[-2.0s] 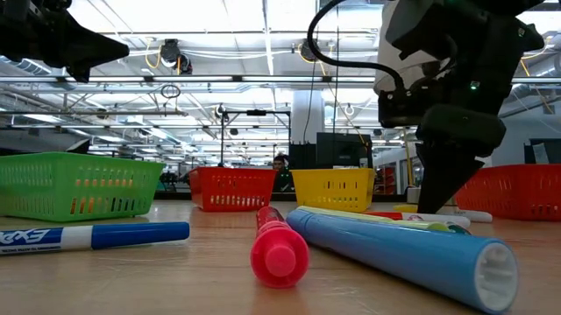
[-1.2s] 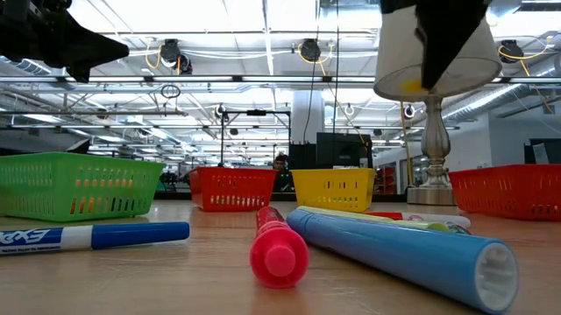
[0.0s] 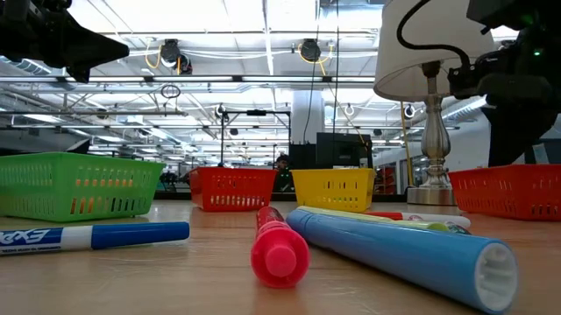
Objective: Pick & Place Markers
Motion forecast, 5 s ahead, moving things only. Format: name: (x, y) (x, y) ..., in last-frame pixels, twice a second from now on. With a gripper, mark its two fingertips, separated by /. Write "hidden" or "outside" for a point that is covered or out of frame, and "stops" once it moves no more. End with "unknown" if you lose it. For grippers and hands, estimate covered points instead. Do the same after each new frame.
robot's left gripper: (129, 51)/(128, 49) (129, 51)/(128, 49) (129, 51)/(128, 49) (129, 51)/(128, 49) (129, 51)/(128, 49) (129, 51)/(128, 49) (129, 51)/(128, 49) (126, 46)/(124, 44) (121, 37)/(119, 34) (121, 36)/(119, 34) (124, 40)/(122, 37)
robot's right gripper: (492, 177)/(496, 177) (456, 114)/(458, 119) outside (305, 65)/(305, 65) (291, 120)/(291, 120) (307, 17)/(307, 17) (333, 60)/(333, 60) (333, 59)/(333, 59) (332, 60)/(332, 60) (331, 66)/(331, 66) (321, 82)/(321, 82)

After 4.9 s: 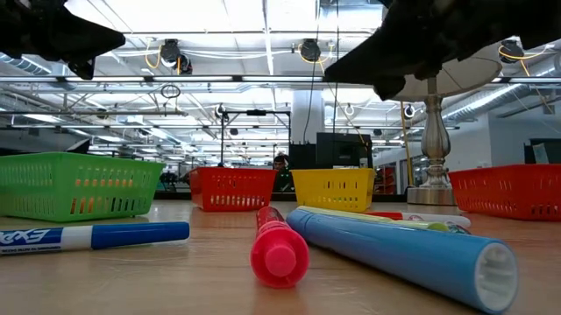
pink highlighter: (277, 246) (277, 246) (277, 246) (277, 246) (277, 246) (280, 244) (283, 243) (305, 246) (262, 198) hidden (156, 220)
light blue Sharpie highlighter: (405, 255) (405, 255) (405, 255) (405, 255) (405, 255) (405, 255) (405, 255) (408, 254) (403, 254) (401, 255) (449, 252)
yellow-green highlighter: (375, 221) (375, 221) (375, 221) (375, 221) (375, 221) (375, 221) (375, 221) (377, 221) (374, 221) (373, 221) (419, 221)
robot's left gripper: (124, 39)/(122, 37) (133, 47)/(130, 44) (207, 51)/(204, 50) (288, 84)/(258, 87) (294, 172)/(231, 194) (289, 208)/(240, 224) (262, 225)/(230, 232) (249, 242)/(225, 246) (230, 224)/(215, 226) outside outside
robot's right gripper: (321, 82)/(321, 82) (322, 70)/(322, 70) (357, 69)/(357, 69) (385, 90)/(385, 90) (389, 78)/(389, 78) (389, 78)/(389, 78) (389, 78)/(389, 78) (389, 78)/(389, 78) (389, 78)/(389, 78) (387, 69)/(387, 69) (393, 64)/(393, 64)

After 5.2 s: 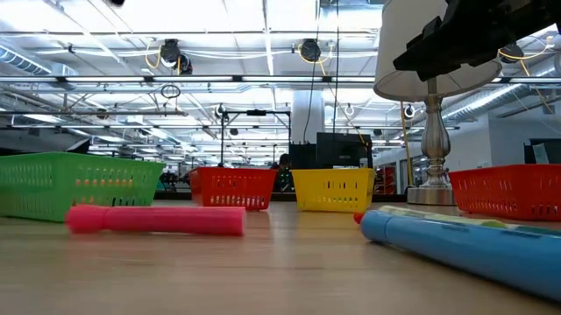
pink highlighter: (156, 220) (202, 208) (203, 208) (204, 208) (204, 207) (204, 207) (205, 208) (206, 208) (193, 182) (210, 62) hidden
light blue Sharpie highlighter: (473, 250) (472, 250) (466, 253) (459, 256) (456, 257) (455, 256) (445, 260) (458, 256) (449, 259) (444, 261) (445, 260)
yellow-green highlighter: (443, 221) (442, 221) (430, 221) (419, 221) (413, 221) (408, 221) (391, 221) (413, 221) (397, 221) (388, 221) (391, 221)
robot's left gripper: outside (131, 72)/(130, 71) (65, 46)/(63, 45) (189, 147)/(189, 147) (213, 183)/(214, 187) (205, 210)/(204, 219) (199, 221)/(196, 226) (198, 225)/(194, 227) (192, 213)/(189, 214) (213, 85)/(211, 83) outside
robot's right gripper: (392, 66)/(392, 66) (388, 54)/(388, 54) (391, 62)/(391, 62) (388, 49)/(388, 49) (392, 63)/(392, 63) stops

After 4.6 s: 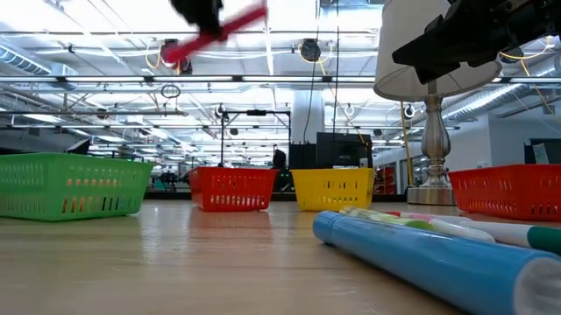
pink highlighter: (215, 33) hidden hidden hidden hidden hidden (106, 2) (99, 38) (83, 91) (67, 129) (70, 130)
yellow-green highlighter: (387, 221) (392, 221) (393, 221) (401, 221) (403, 221) (398, 221) (403, 221) stops
robot's left gripper: (220, 52)/(218, 48) outside outside outside outside outside outside (127, 32)/(122, 28) (93, 103)/(87, 101) (77, 138)/(70, 139) (83, 140)/(71, 141)

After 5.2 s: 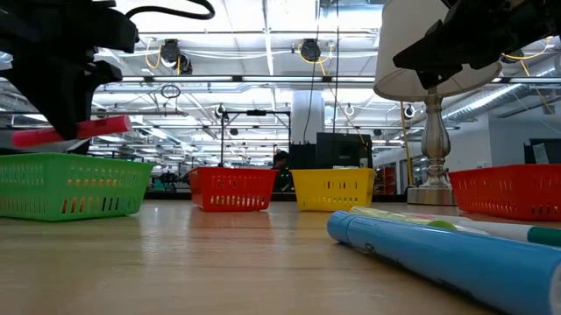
pink highlighter: (72, 130) (63, 178) hidden hidden hidden hidden hidden hidden hidden hidden hidden
green plastic basket: (67, 186) (64, 186) (58, 186) stops
robot's left gripper: (83, 141)/(72, 141) (70, 176)/(61, 178) (70, 184)/(59, 186) (94, 160)/(73, 163) outside (105, 1)/(105, 1) (99, 38)/(98, 38) (113, 49)/(111, 49) outside (117, 18)/(115, 16) (118, 28)/(116, 26)
robot's right gripper: (392, 64)/(392, 64) (392, 64)/(392, 64) (392, 63)/(392, 63) (392, 63)/(392, 63) (395, 64)/(395, 64) (396, 65)/(396, 65) outside (428, 2)/(428, 2) (397, 6)/(397, 6) outside outside

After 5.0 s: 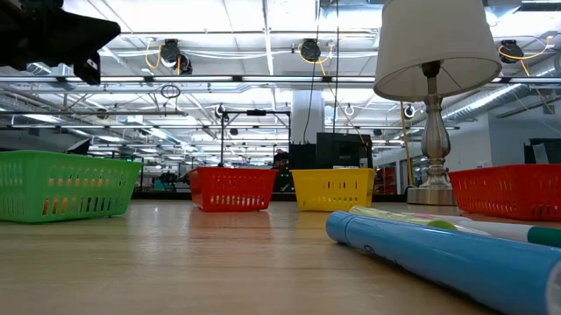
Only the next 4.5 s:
white marker with red cap: (421, 220) (421, 220) (421, 220) (421, 220) (421, 220) (421, 220) (412, 197) (401, 69) (410, 30) (433, 49)
robot's right gripper: outside (353, 48)/(353, 48) (368, 171)/(368, 171) (390, 205)/(389, 198) (388, 239)/(387, 232) (404, 266)/(401, 259) (403, 264)/(403, 262) (368, 113)/(368, 114) outside (430, 33)/(429, 35)

